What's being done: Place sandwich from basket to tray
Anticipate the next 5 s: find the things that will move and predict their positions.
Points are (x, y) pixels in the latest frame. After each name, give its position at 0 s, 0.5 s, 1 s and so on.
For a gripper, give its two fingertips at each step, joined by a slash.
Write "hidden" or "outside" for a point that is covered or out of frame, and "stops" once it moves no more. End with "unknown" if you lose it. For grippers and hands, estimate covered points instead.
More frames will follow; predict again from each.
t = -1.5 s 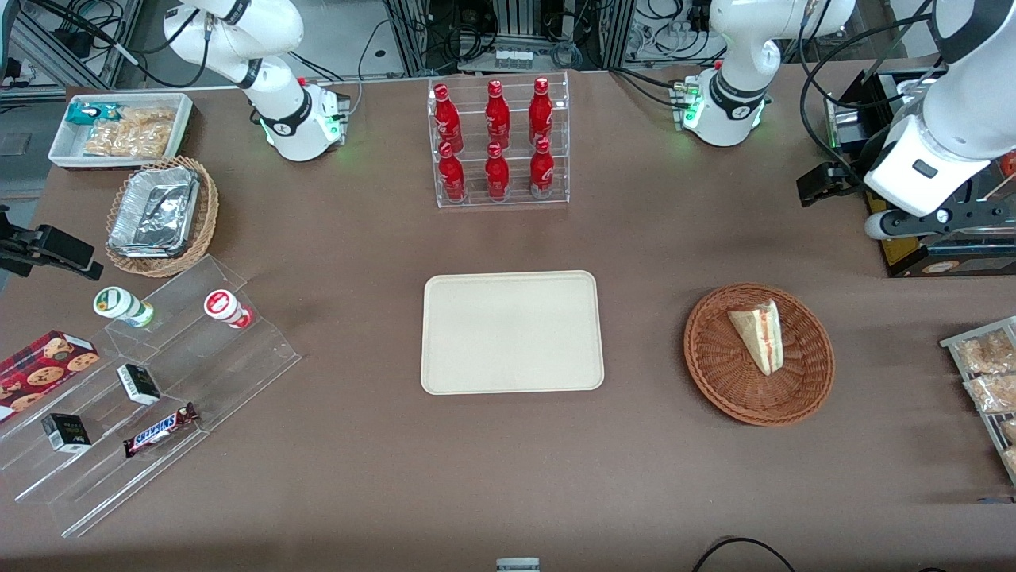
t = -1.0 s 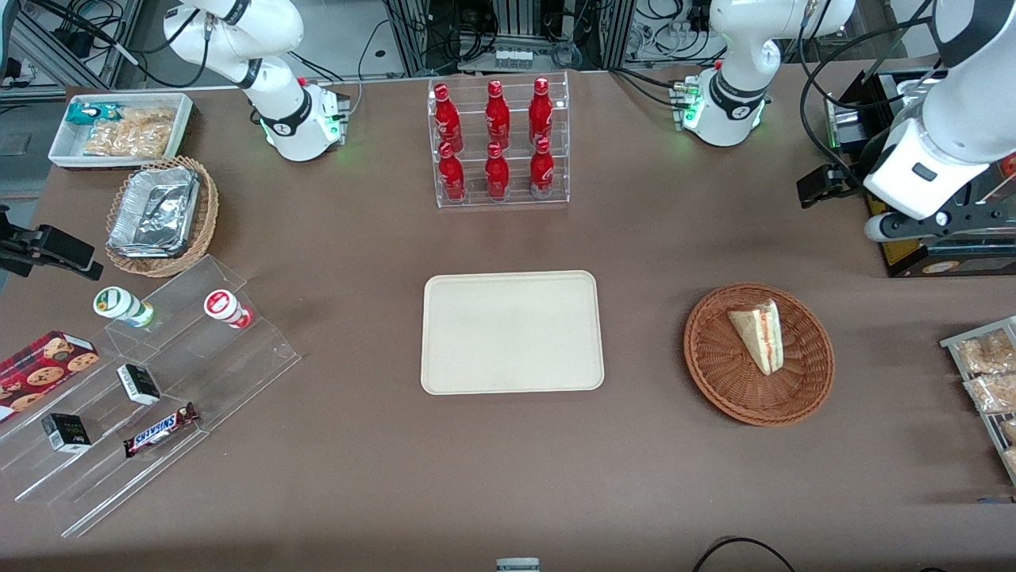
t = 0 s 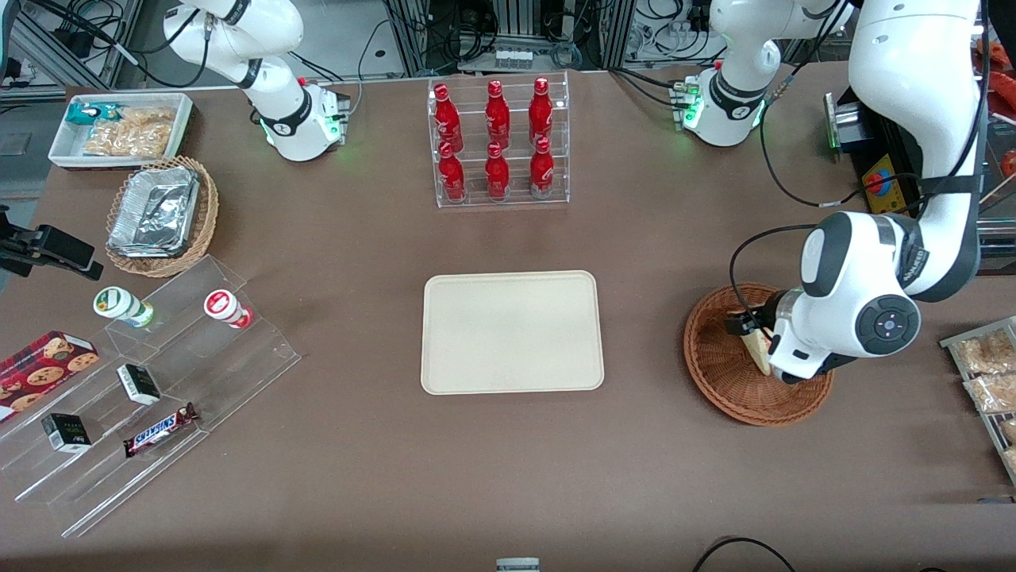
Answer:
wedge sandwich: (759, 335) (759, 335) (759, 335) (748, 337) (694, 339) (639, 340) (551, 334) (529, 336) stops
gripper: (734, 318)/(778, 300) (742, 327)/(782, 307) (735, 330)/(773, 311) (746, 325)/(763, 316) (748, 327)/(755, 324) (629, 299)/(637, 298) (549, 302)/(556, 301) (524, 314)/(534, 313) (511, 321)/(550, 318) (572, 342)/(623, 331) (725, 303)/(784, 298)

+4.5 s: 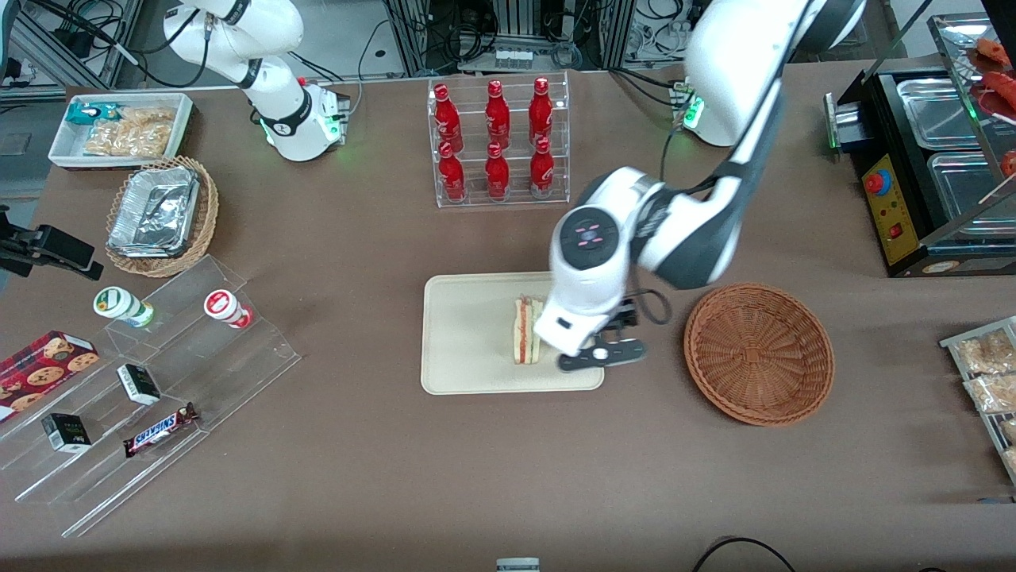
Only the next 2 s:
gripper: (563, 341)/(613, 331) (714, 308)/(773, 302) (825, 246)/(890, 240) (886, 202)/(953, 195) (864, 196)/(931, 190)

